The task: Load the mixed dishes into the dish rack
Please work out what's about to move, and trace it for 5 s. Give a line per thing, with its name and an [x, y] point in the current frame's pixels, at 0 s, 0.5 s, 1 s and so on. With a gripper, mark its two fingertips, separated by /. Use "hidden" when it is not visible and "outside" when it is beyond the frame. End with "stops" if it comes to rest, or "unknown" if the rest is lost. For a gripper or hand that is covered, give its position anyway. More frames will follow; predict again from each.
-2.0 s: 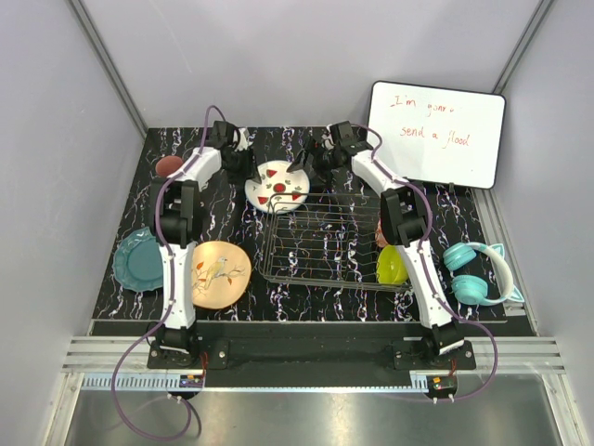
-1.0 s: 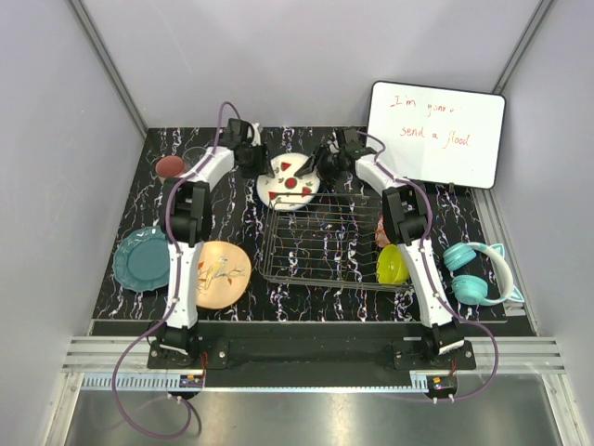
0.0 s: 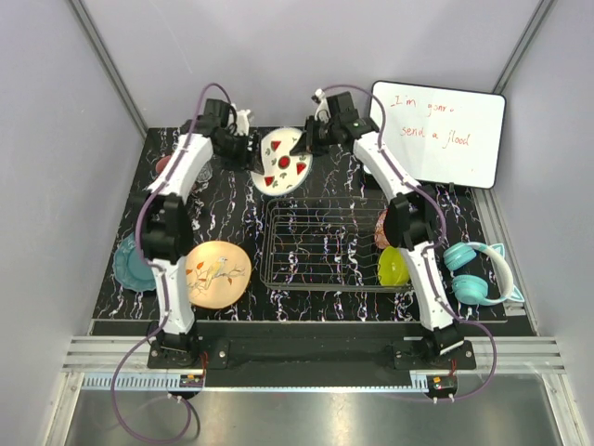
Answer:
white watermelon-pattern plate: [282, 162] [328, 165] [351, 187] [363, 206] [359, 218] [357, 221] [357, 225] [359, 228] stops
robot's left gripper: [243, 171]/[263, 172] [205, 153]/[232, 151] [208, 166]/[235, 164] [208, 169]/[235, 167] [208, 169]/[235, 167] [205, 170]/[231, 167] [202, 171]/[228, 169] [178, 172]/[208, 175] [136, 233]/[169, 236] [150, 266]/[178, 275] [162, 266]/[186, 283]
robot's right gripper: [293, 154]/[295, 155] [333, 144]/[335, 143] [371, 176]/[372, 173] [370, 199]/[371, 196] [362, 206]/[362, 204] [358, 211]/[358, 209] [354, 229]/[361, 198] [360, 214]/[374, 181] [346, 164]/[374, 139] [248, 180]/[265, 169] [234, 209]/[249, 205]

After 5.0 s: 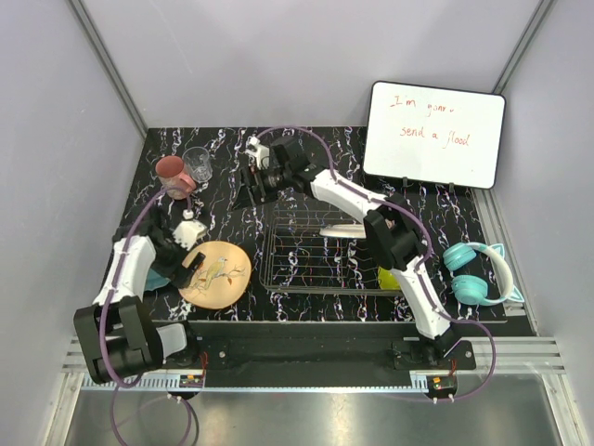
peach bird-pattern plate: [214, 274] [214, 274] [214, 274] [215, 272] [218, 253] [217, 229] [218, 229] [224, 229] [231, 229] [241, 228] [244, 223]
robot's left gripper: [164, 267]/[187, 284] [170, 264]/[192, 286] [174, 278]/[189, 304] [180, 283]/[190, 312] [194, 260]/[207, 285] [193, 230]/[211, 253] [167, 238]/[191, 250] [178, 229]/[200, 239] [197, 225]/[218, 236] [224, 212]/[244, 222] [221, 208]/[242, 220]
robot's right gripper: [233, 211]/[248, 207] [223, 235]/[237, 230] [229, 227]/[243, 224] [239, 221]/[253, 221] [244, 216]/[258, 217] [249, 210]/[262, 213] [250, 210]/[262, 213] [252, 209]/[264, 213] [252, 209]/[264, 213] [256, 210]/[265, 213] [266, 214]/[266, 214]

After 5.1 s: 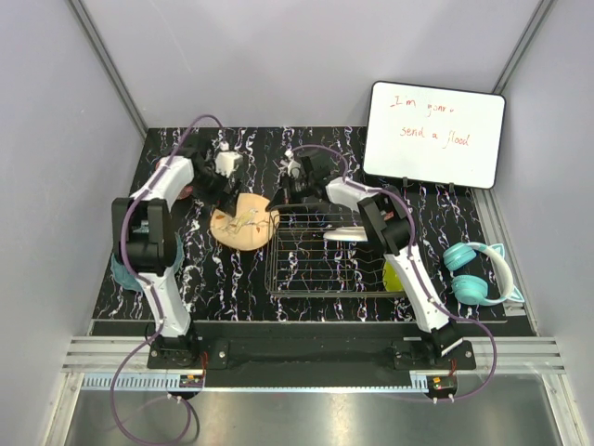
peach bird-pattern plate: [245, 222] [276, 177] [302, 155] [345, 236] [351, 246] [353, 265] [360, 259] [365, 253] [368, 252] [364, 260] [364, 252]
robot's left gripper: [213, 203]/[234, 214] [169, 189]/[197, 198] [184, 202]/[209, 209] [187, 207]/[211, 213] [188, 213]/[212, 219] [188, 221]/[213, 226] [189, 228]/[213, 233] [188, 228]/[213, 233] [188, 228]/[213, 233] [188, 229]/[213, 234] [189, 234]/[214, 239]
robot's right gripper: [268, 210]/[268, 210] [299, 167]/[299, 167] [331, 136]/[331, 136] [369, 219]/[369, 219] [368, 224]/[368, 224] [360, 255]/[360, 255] [369, 248]/[369, 248] [377, 238]/[377, 238] [376, 247]/[376, 247] [370, 255]/[370, 255] [370, 244]/[370, 244]

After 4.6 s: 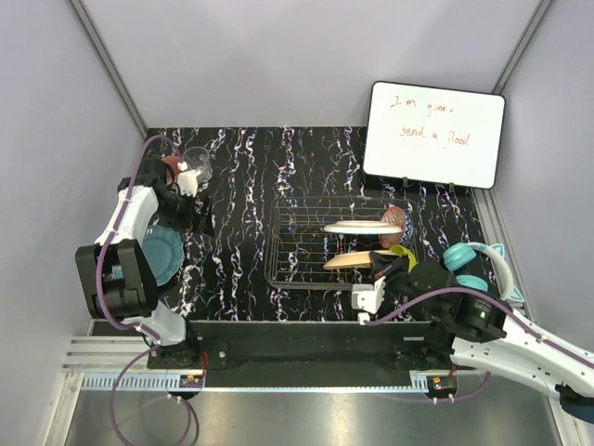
peach bird-pattern plate: [364, 259] [364, 249] [365, 239] [368, 243] [367, 250] [365, 253] stops
robot's left gripper: [188, 229]/[213, 234] [189, 235]/[213, 239] [189, 236]/[214, 241] [189, 236]/[214, 241] [189, 236]/[214, 241] [189, 236]/[214, 241] [189, 236]/[214, 241] [188, 233]/[212, 238] [138, 241]/[168, 243] [109, 289]/[139, 284] [104, 289]/[135, 281]
robot's right gripper: [369, 253]/[369, 253] [370, 245]/[370, 245] [372, 236]/[372, 236] [377, 240]/[377, 240] [376, 246]/[376, 246] [373, 252]/[373, 252] [368, 255]/[370, 247] [368, 244]/[386, 212] [299, 200]/[323, 169] [245, 187]/[268, 167] [241, 188]/[264, 173]

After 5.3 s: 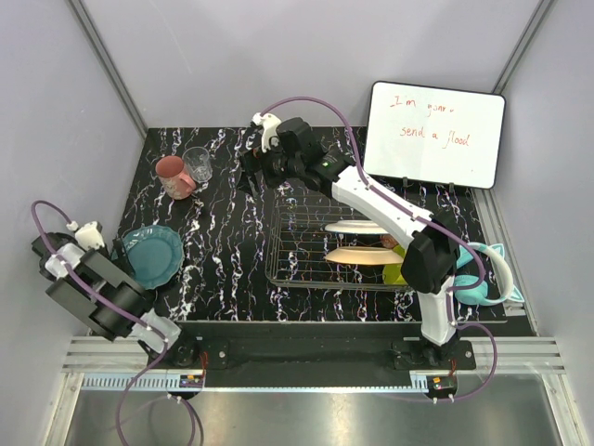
teal scalloped plate: [148, 257] [158, 252] [189, 244] [201, 242] [211, 240] [214, 240] [214, 240] [217, 238] [228, 222] [229, 214] [230, 207]
robot's left gripper: [104, 282]/[134, 272] [127, 266]/[155, 260] [157, 248]/[184, 250] [169, 239]/[195, 243] [190, 225]/[215, 229] [186, 215]/[211, 219] [165, 263]/[187, 276] [172, 255]/[192, 269] [188, 238]/[208, 252] [194, 234]/[214, 247] [153, 218]/[181, 227]
robot's right gripper: [239, 188]/[262, 174] [238, 187]/[260, 173] [244, 198]/[262, 194] [238, 205]/[254, 205] [238, 214]/[253, 215] [240, 213]/[253, 215] [238, 214]/[250, 217] [238, 215]/[249, 218] [243, 209]/[250, 211] [250, 206]/[250, 206] [253, 195]/[253, 195]

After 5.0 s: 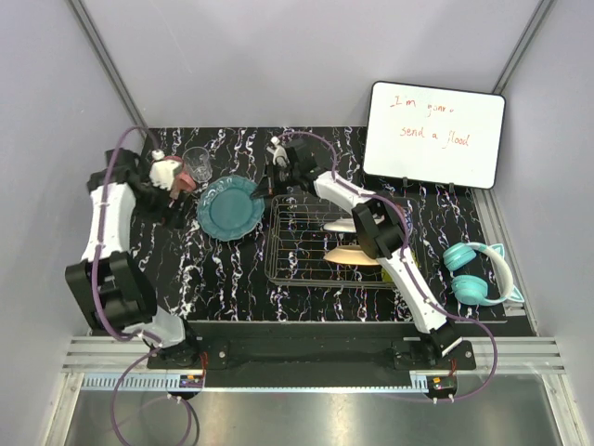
peach bird-pattern plate: [364, 255] [364, 254] [364, 254] [364, 253] [364, 252] [364, 252] [364, 247] [365, 244] stops
teal scalloped plate: [230, 208] [242, 164] [291, 168] [344, 228] [362, 253] [373, 270] [370, 276] [373, 260] [373, 258] [369, 264] [368, 261]
robot's left gripper: [157, 217]/[184, 227] [154, 241]/[181, 248] [159, 235]/[185, 241] [162, 235]/[187, 240] [163, 238]/[189, 241] [163, 238]/[189, 241] [164, 239]/[190, 242] [167, 248]/[192, 250] stops
robot's right gripper: [253, 197]/[253, 197] [265, 154]/[265, 154] [326, 120]/[326, 120] [371, 227]/[371, 227] [388, 240]/[388, 240] [398, 261]/[398, 261] [390, 266]/[390, 266] [397, 256]/[397, 256] [401, 254]/[401, 254] [388, 261]/[388, 261] [388, 257]/[388, 257]

